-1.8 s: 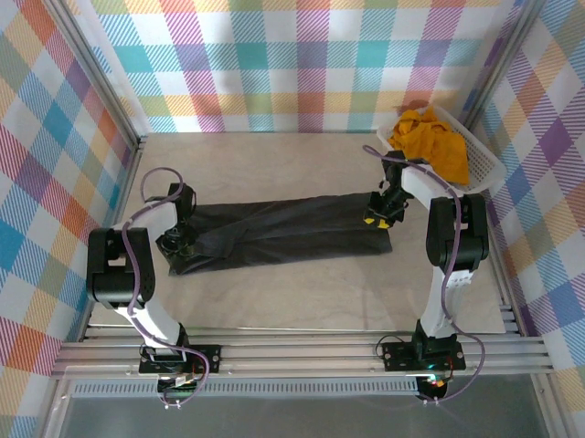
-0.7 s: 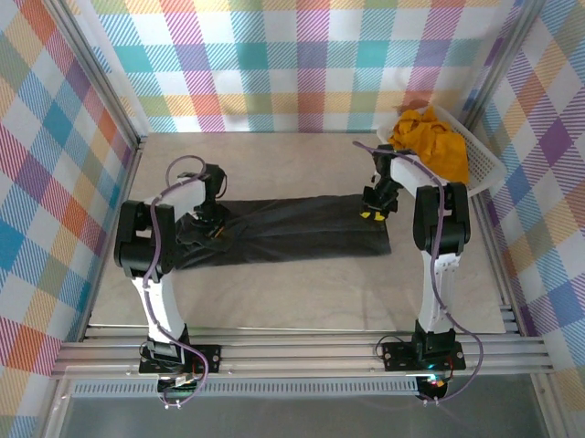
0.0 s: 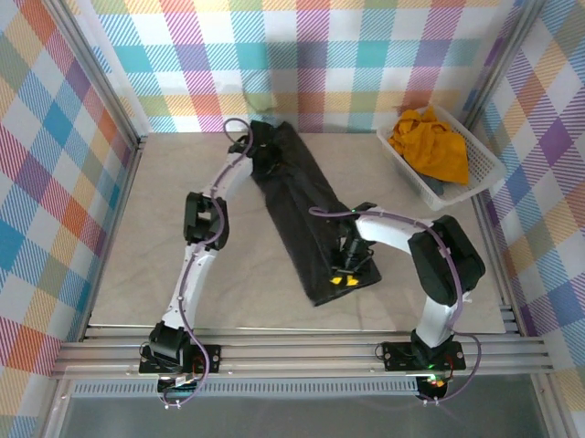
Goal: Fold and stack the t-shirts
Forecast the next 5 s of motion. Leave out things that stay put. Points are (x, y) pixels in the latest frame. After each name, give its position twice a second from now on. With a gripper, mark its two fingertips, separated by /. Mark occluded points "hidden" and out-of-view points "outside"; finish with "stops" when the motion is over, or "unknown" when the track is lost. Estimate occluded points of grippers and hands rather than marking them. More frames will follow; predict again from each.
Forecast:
dark gray t-shirt: (313, 215) (309, 209) (309, 209) (309, 209) (306, 217) (304, 227) (304, 232) (302, 212) (301, 200) (300, 195) (300, 194)
robot's left gripper: (279, 162)/(281, 159) (288, 153)/(298, 140) (264, 252)/(279, 244) (273, 291)/(288, 284) (280, 288)/(280, 287) (283, 315)/(283, 314) (278, 319)/(279, 318) (270, 264)/(270, 264) (266, 220)/(266, 219) (273, 199)/(274, 199) (254, 222)/(262, 214)
robot's right gripper: (338, 281)/(347, 282) (303, 273)/(314, 275) (350, 271)/(362, 277) (344, 280)/(355, 285) (345, 287)/(345, 287) (342, 300)/(342, 300) (352, 306)/(352, 306) (343, 255)/(343, 255) (335, 215)/(335, 215) (336, 204)/(341, 207) (345, 200)/(354, 207)

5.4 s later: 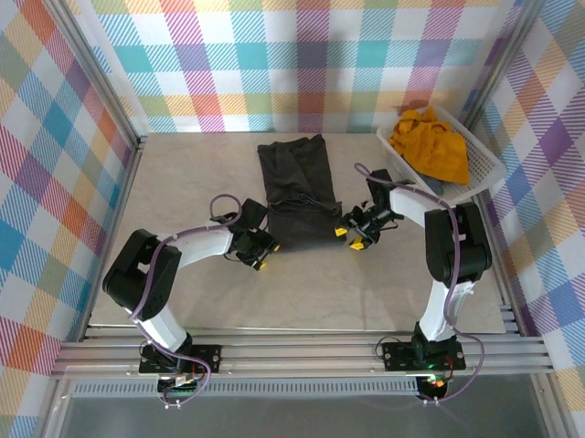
dark gray t-shirt: (300, 194) (300, 194) (297, 179) (297, 186) (298, 216) (295, 202) (294, 197) (294, 194) (294, 191) (294, 189) (270, 179)
robot's left gripper: (265, 261)/(274, 249) (267, 260)/(273, 252) (276, 220)/(276, 219) (272, 230)/(272, 229) (269, 290)/(269, 289) (266, 243)/(266, 243) (255, 180)/(255, 180) (257, 183)/(264, 169) (326, 226)/(332, 206) (329, 213)/(332, 194) (310, 196)/(310, 194)
robot's right gripper: (339, 234)/(350, 244) (335, 238)/(339, 243) (336, 195)/(336, 195) (338, 209)/(338, 209) (344, 265)/(344, 265) (338, 215)/(338, 215) (319, 162)/(321, 165) (322, 161)/(330, 171) (347, 187)/(356, 198) (353, 207)/(361, 217) (353, 203)/(360, 213)

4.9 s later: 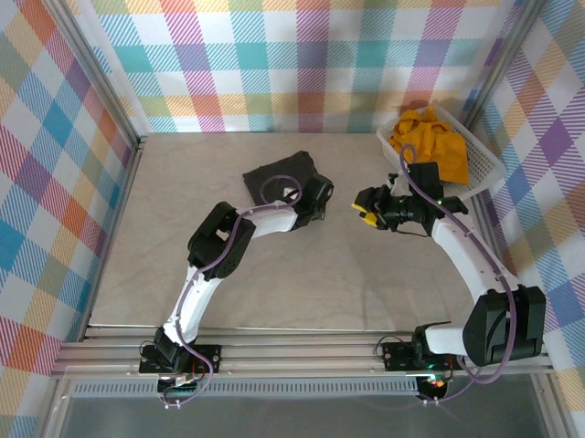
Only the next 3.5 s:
dark gray t-shirt: (283, 182) (217, 167) (199, 164) stops
robot's left gripper: (318, 197)/(318, 196) (240, 184)/(240, 183) (218, 185)/(224, 176) (181, 190)/(206, 166) (144, 251)/(178, 236) (164, 234)/(194, 223) (179, 219)/(209, 213) (180, 216)/(211, 211)
robot's right gripper: (353, 204)/(360, 214) (353, 205)/(360, 215) (353, 201)/(361, 212) (360, 181)/(377, 199) (398, 241)/(431, 250) (395, 216)/(427, 220) (389, 214)/(420, 216) (389, 207)/(419, 209)

